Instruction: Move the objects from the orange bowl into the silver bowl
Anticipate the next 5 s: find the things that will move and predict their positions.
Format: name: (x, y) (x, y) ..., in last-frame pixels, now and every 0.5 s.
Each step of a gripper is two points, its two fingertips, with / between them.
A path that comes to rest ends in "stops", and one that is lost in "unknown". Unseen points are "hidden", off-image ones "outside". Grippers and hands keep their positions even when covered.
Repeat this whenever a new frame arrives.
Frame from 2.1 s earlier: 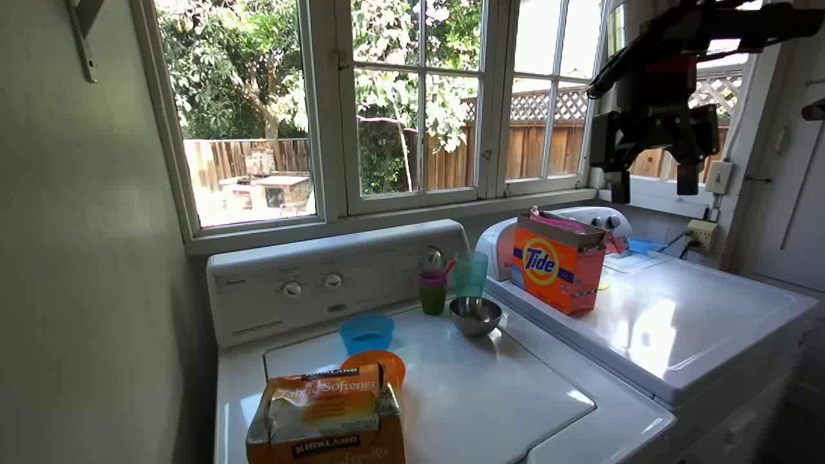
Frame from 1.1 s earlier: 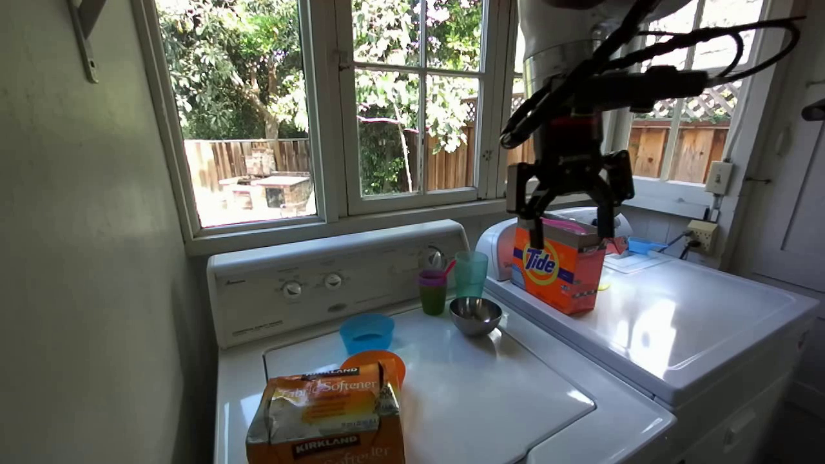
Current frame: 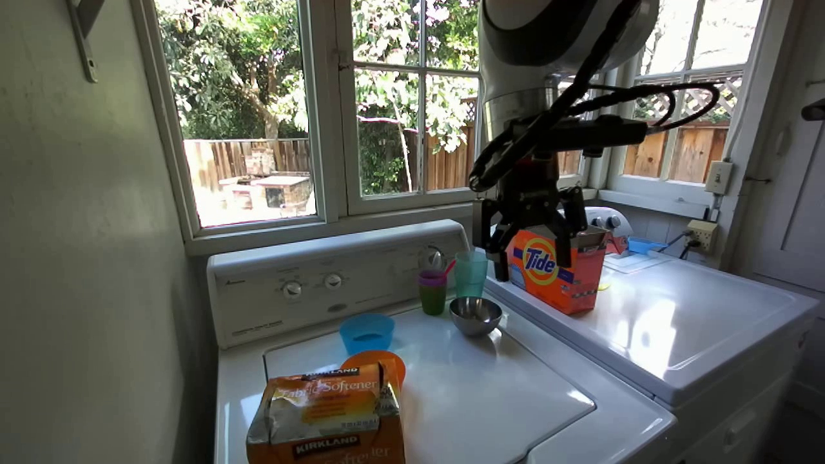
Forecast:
gripper: (563, 267)/(507, 280) (520, 282)/(469, 295) (478, 305)/(429, 317) (468, 314)/(418, 325) (468, 313)/(418, 324) (460, 326)/(411, 335) (447, 343)/(398, 347) (442, 356)/(394, 361) (438, 364)/(391, 371) (434, 367)/(387, 374) (431, 372)/(393, 378)

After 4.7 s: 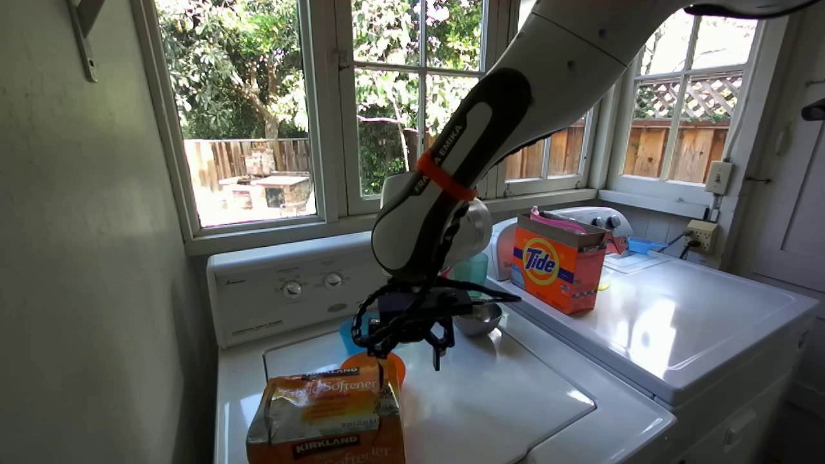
orange bowl: (373, 374) (376, 375) (377, 374) (382, 366) (398, 348) (407, 328) (419, 315) (432, 302) (449, 289) (469, 277) (491, 280)
small pale pieces: hidden hidden hidden hidden (401, 348) (409, 328) (422, 315) (434, 302) (452, 289) (471, 277) (492, 281)
gripper: (434, 367)/(388, 374) (425, 378)/(398, 382) (411, 383)/(406, 383) (409, 376)/(405, 376) (430, 337)/(427, 337) (437, 324)/(434, 324) (455, 305)/(452, 304) (461, 301)/(458, 301) (466, 295)/(463, 294) (498, 275)/(495, 275) (518, 276)/(515, 276)

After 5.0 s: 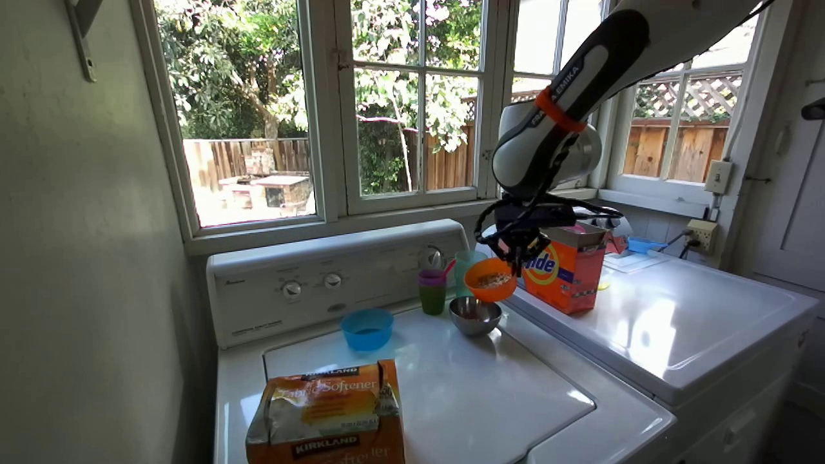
gripper: (518, 276)/(515, 276) (520, 271)/(517, 272) (523, 260)/(520, 261) (519, 262)/(517, 263) (517, 262)/(514, 263) (517, 260)/(515, 261) (522, 255)/(519, 257) (515, 257)/(512, 259) (511, 262)/(509, 264) (510, 261)/(508, 263) (505, 259)/(503, 261)

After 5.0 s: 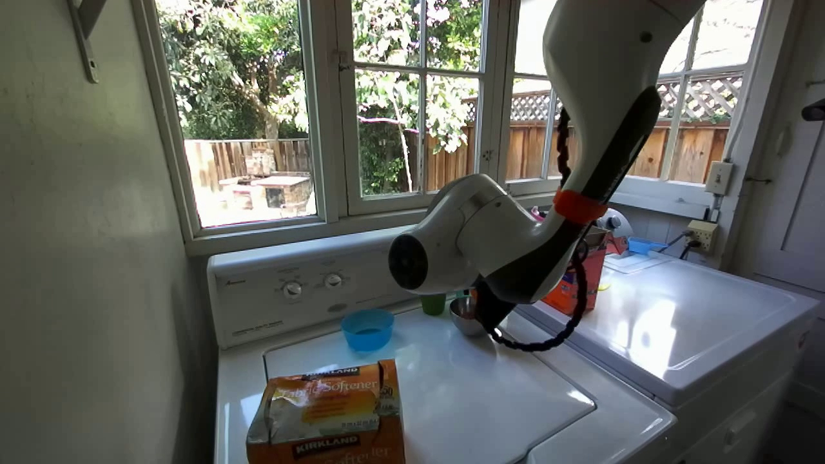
orange bowl: (492, 277) hidden hidden (495, 272) (494, 270) (493, 268) (492, 265) (491, 264) hidden hidden (467, 280)
gripper: (505, 259)/(503, 261) (496, 259)/(494, 262) (489, 253)/(487, 256) (488, 255)/(486, 257) (479, 254)/(478, 256) (477, 248)/(477, 251) (478, 243)/(477, 245) (478, 240)/(478, 243) (477, 247)/(477, 250) (485, 252)/(484, 254) (489, 259)/(487, 261)

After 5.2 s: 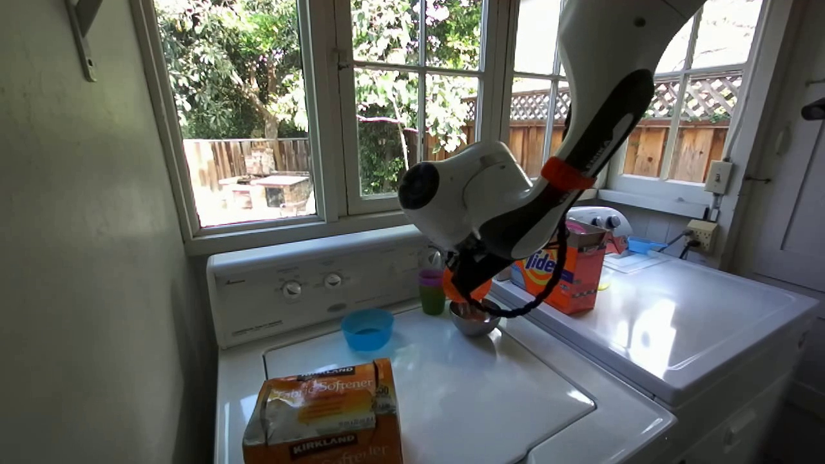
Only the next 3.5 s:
orange bowl: (467, 280) (449, 312) (432, 344) (419, 362) (411, 368) (403, 379) stops
gripper: (484, 260)/(482, 262) (462, 268)/(459, 269) (454, 322)/(451, 324) (443, 346)/(440, 347) (440, 362)/(437, 362) (430, 368)/(427, 368) (431, 363)/(413, 362) (449, 348)/(410, 356)

